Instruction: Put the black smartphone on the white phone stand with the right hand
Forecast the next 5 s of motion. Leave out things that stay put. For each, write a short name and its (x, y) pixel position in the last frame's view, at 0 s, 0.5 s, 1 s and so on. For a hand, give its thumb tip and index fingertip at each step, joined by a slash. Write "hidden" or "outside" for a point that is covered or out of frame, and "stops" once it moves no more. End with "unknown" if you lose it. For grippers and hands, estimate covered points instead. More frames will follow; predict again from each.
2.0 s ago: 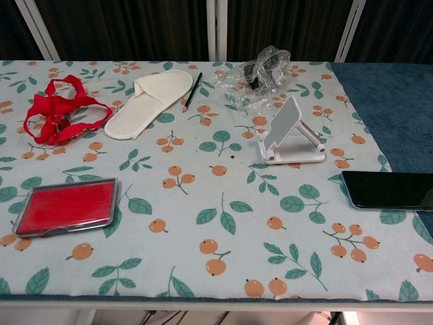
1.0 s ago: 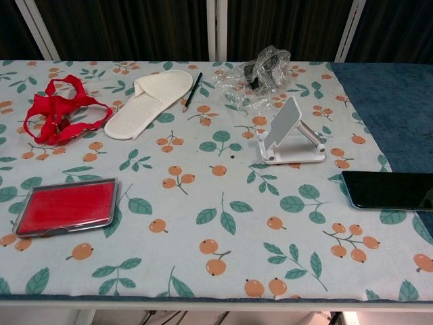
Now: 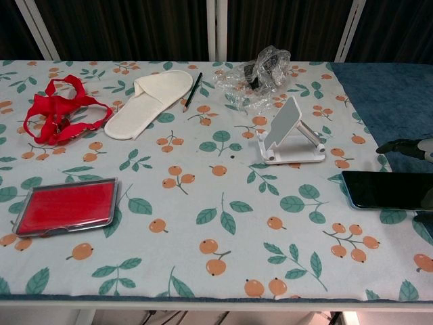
black smartphone: (402, 191) (402, 191) (401, 189) (399, 184) (407, 179) (408, 99) (357, 31) (297, 44) (281, 58) (290, 66) (295, 70)
right robot hand: (414, 218)/(377, 151) (411, 214)/(381, 170) (412, 211)/(383, 169) (411, 206)/(383, 164) (419, 201)/(390, 161) (430, 120)/(398, 76) (392, 38)/(348, 9) (325, 46)/(284, 23) (301, 61)/(264, 39) (306, 74)/(275, 49) (310, 80)/(281, 53)

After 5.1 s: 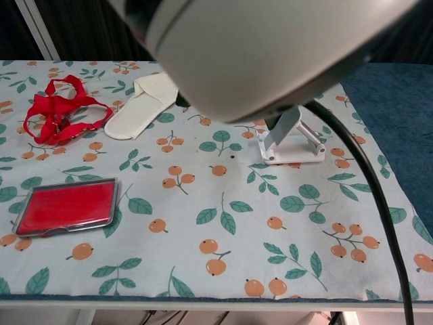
black smartphone: (296, 70) (296, 71) (296, 73) (291, 84) (286, 92) (282, 97) (281, 100) (283, 102) (286, 103) (288, 105) (290, 106)
right robot hand: (311, 81)/(281, 54) (311, 84)/(282, 56) (312, 88)/(282, 59) (306, 103)/(276, 71) (301, 111)/(271, 79) (298, 118)/(267, 84) (300, 122)/(265, 83) (305, 126)/(266, 81) (310, 125)/(268, 78) (315, 120)/(270, 72) (321, 113)/(272, 65)

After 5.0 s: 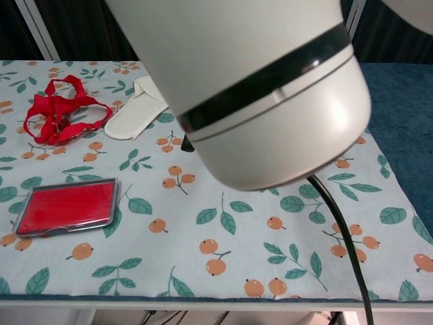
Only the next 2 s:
right robot hand: (321, 113)/(272, 65) (332, 91)/(281, 45) (338, 63)/(287, 20) outside outside

